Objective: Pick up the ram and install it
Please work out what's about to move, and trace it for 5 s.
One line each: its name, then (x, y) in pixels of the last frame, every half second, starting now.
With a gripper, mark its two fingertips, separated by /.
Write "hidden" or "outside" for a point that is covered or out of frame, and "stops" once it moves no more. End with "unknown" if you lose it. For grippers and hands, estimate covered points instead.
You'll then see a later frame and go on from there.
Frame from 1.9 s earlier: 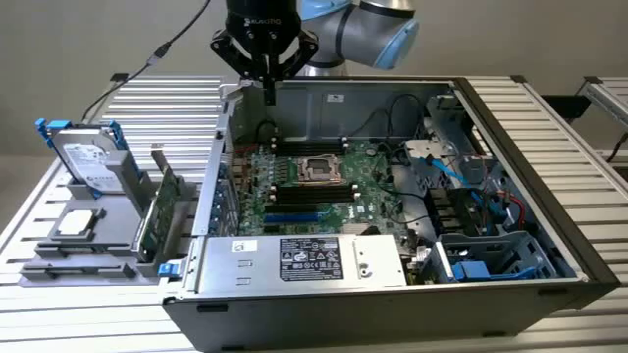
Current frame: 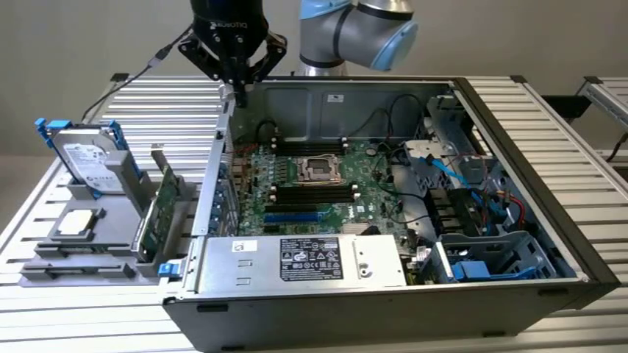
gripper: (244, 104)/(243, 104) (227, 107)/(227, 107) (211, 111)/(211, 111) (195, 115)/(195, 115) (180, 118)/(179, 118) (164, 121)/(163, 121) (147, 123)/(147, 123) (129, 127)/(129, 127) (112, 133)/(111, 133) (96, 140)/(95, 140) (83, 150)/(82, 150)

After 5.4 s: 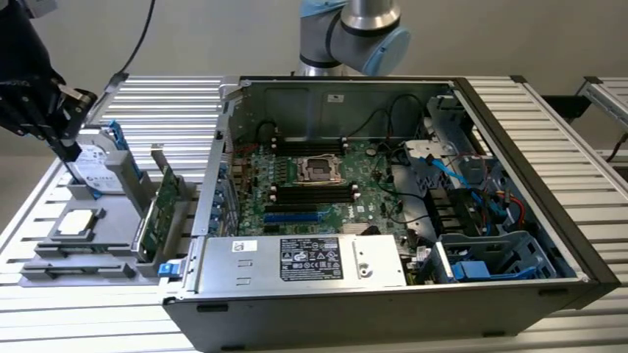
gripper: (72, 157)/(72, 157) (59, 167)/(58, 167) (48, 173)/(47, 173) (48, 173)/(47, 173) (48, 173)/(47, 173) (47, 173)/(47, 173) (47, 173)/(46, 173) (46, 175)/(46, 175) stops

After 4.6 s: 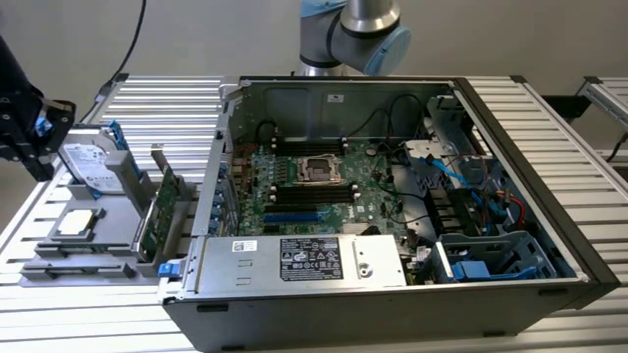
gripper: (45, 177)/(45, 178) (45, 179)/(45, 179) (45, 180)/(45, 181) (45, 182)/(45, 182) (45, 183)/(45, 184) (46, 185)/(45, 185) (46, 186)/(46, 187) (47, 188)/(46, 188) (47, 190)/(47, 190) stops

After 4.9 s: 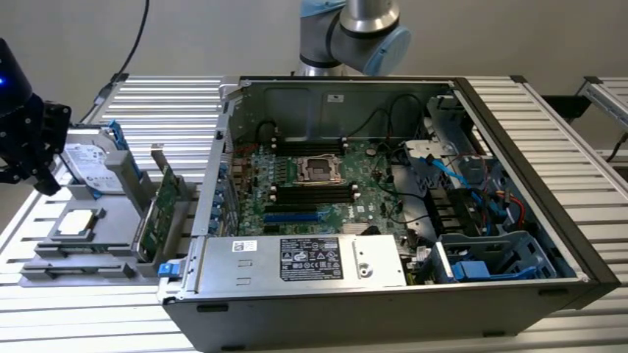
gripper: (49, 193)/(48, 193) (50, 195)/(50, 195) (52, 197)/(52, 197) (53, 198)/(52, 198) (56, 195)/(49, 202) (54, 196)/(44, 208) (55, 202)/(46, 214) (57, 208)/(48, 220) (58, 214)/(51, 227) (60, 221)/(53, 234) (59, 230)/(52, 243)

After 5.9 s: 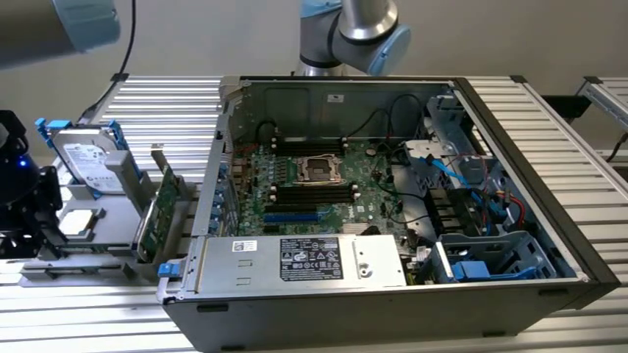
gripper: (58, 247)/(51, 260) (60, 252)/(54, 265) (64, 254)/(58, 267) (67, 258)/(61, 272) (70, 261)/(65, 274) (74, 262)/(69, 276) (78, 262)/(73, 276) (81, 265)/(76, 278) stops

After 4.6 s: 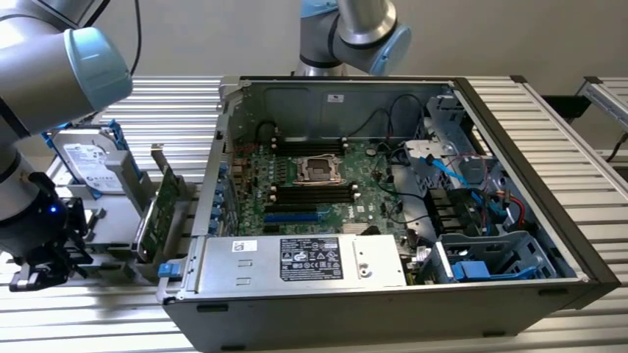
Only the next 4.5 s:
gripper: (84, 267)/(79, 280) (85, 267)/(79, 280) (84, 266)/(79, 279) (84, 266)/(78, 279) (82, 269)/(80, 277) (82, 270)/(80, 276) (81, 272)/(81, 274) (81, 272)/(81, 274) (80, 270)/(79, 273) (72, 263)/(71, 266)

